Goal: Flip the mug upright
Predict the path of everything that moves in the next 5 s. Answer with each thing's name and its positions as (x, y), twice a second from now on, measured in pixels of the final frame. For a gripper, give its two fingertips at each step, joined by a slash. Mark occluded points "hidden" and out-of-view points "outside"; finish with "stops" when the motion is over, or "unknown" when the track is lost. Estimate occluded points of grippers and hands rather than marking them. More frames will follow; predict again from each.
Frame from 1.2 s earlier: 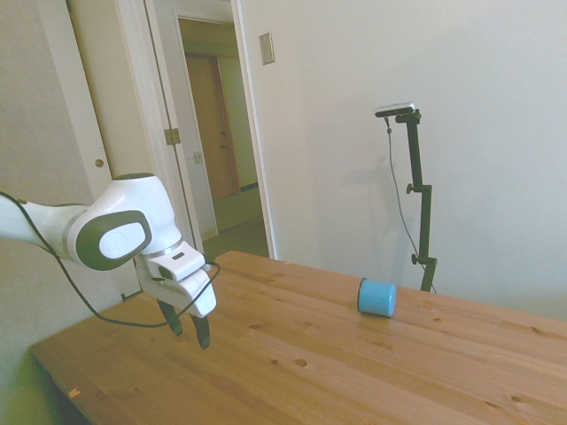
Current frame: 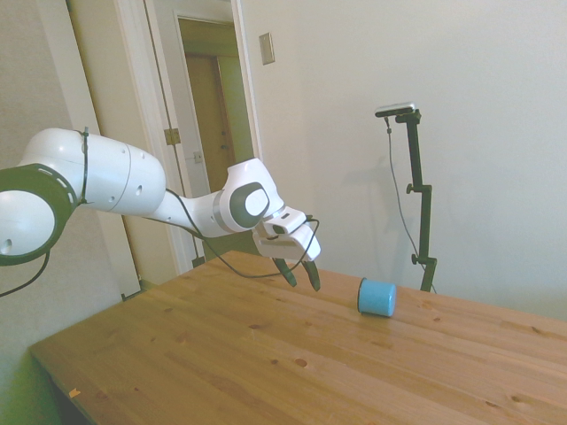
blue mug: (377, 297) (377, 297) (377, 297) (377, 297) (377, 297) (377, 297) (377, 297) (377, 297) (379, 295) (376, 291) (359, 288)
gripper: (316, 288)/(295, 283) (349, 287)/(328, 285) (370, 270)/(350, 274) (371, 276)/(351, 282) (375, 278)/(357, 287) (378, 286)/(362, 294) (384, 286)/(368, 294) (384, 286)/(370, 293) (379, 290)/(373, 292) (373, 291)/(373, 291) (363, 287)/(363, 287)

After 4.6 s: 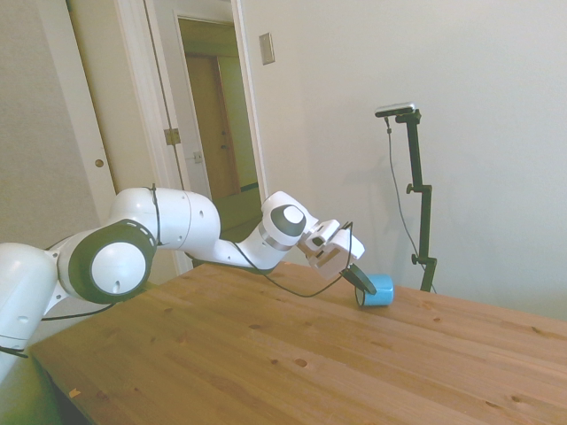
blue mug: (375, 290) (355, 288) (337, 282) (325, 287) (316, 296) (307, 298) (299, 300) (298, 305) stops
gripper: (371, 291)/(371, 291) (362, 285)/(362, 285) (349, 280)/(349, 280) (339, 278)/(339, 278) (327, 299)/(327, 299) (318, 296)/(318, 296) (308, 302)/(308, 302) (307, 308)/(307, 308) (305, 311)/(305, 311) (304, 311)/(302, 308) (302, 298)/(293, 289)

